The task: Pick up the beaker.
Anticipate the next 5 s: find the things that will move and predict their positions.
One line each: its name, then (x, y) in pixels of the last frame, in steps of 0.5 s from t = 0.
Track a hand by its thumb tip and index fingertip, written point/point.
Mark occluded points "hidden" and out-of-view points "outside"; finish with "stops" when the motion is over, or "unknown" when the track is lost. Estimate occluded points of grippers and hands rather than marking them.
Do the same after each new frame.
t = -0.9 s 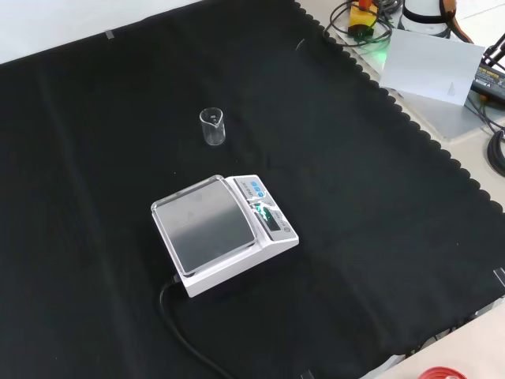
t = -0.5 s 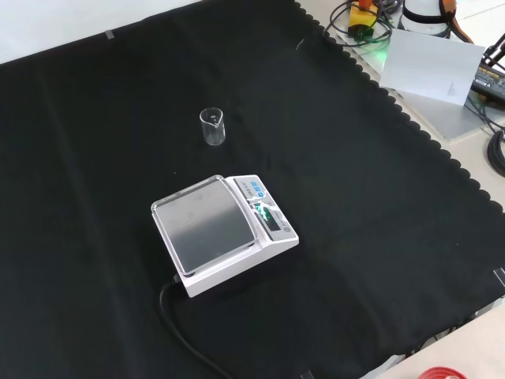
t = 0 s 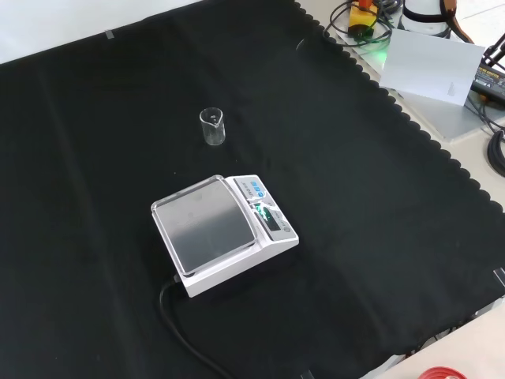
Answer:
white five-fingered robot hand: outside outside outside outside (241, 28)/(203, 12) (242, 51)/(203, 39) (243, 74)/(204, 66) (243, 92)/(203, 86) (246, 100)/(202, 95) (255, 110)/(207, 107) (258, 115)/(209, 114)

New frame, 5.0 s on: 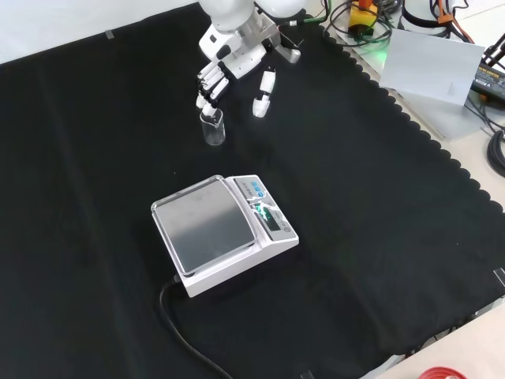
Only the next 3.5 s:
white five-fingered robot hand: (258, 115)/(209, 114) (247, 120)/(198, 119) (240, 124)/(192, 125) (234, 127)/(194, 130) (230, 128)/(209, 132) (230, 128)/(203, 134) (240, 133)/(200, 138) (232, 131)/(205, 137)

